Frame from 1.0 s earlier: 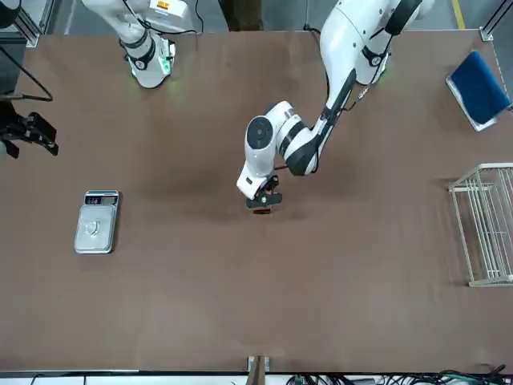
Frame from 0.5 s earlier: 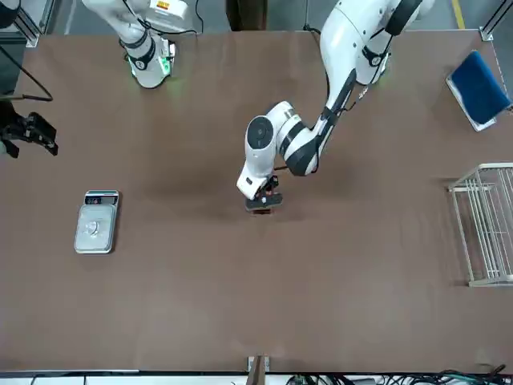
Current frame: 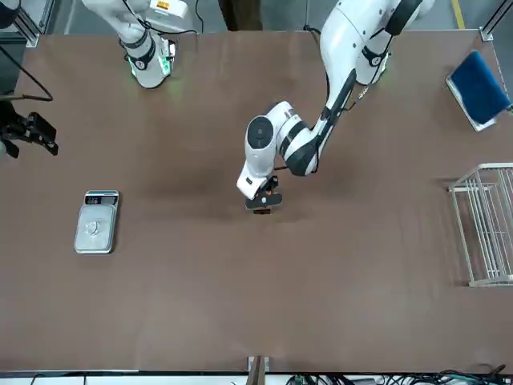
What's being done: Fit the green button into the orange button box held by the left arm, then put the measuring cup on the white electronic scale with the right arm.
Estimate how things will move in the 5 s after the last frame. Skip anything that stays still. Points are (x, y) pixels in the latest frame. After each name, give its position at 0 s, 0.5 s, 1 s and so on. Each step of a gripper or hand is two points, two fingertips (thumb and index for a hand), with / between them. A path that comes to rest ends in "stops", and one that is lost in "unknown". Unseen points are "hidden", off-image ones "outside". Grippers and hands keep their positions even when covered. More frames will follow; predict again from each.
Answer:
left gripper: (56, 154)/(16, 157) (56, 154)/(16, 157) (57, 154)/(17, 157) (59, 155)/(18, 157) (59, 155)/(20, 157) (60, 155)/(21, 157) (56, 157)/(17, 159) (46, 158)/(6, 159) (47, 157)/(7, 158) (47, 158)/(9, 158) (52, 160)/(17, 159)
human hand: outside outside outside outside outside (252, 3)/(248, 6) (234, 9)/(231, 13) (232, 2)/(229, 5) outside outside outside

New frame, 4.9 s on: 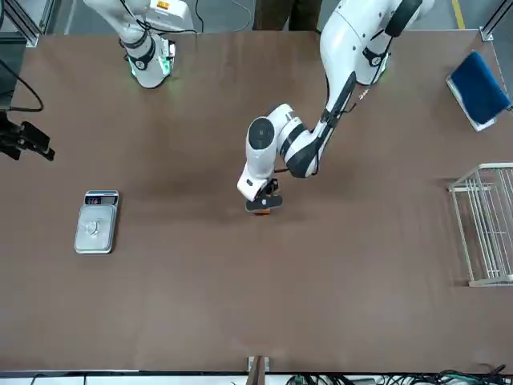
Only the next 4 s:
right gripper: (258, 206)/(265, 205) (258, 206)/(265, 205) (258, 206)/(265, 206) (259, 207)/(265, 206) (259, 207)/(265, 206) (267, 211)/(287, 206) (292, 216)/(324, 205) (380, 217)/(422, 197) (449, 201)/(500, 187)

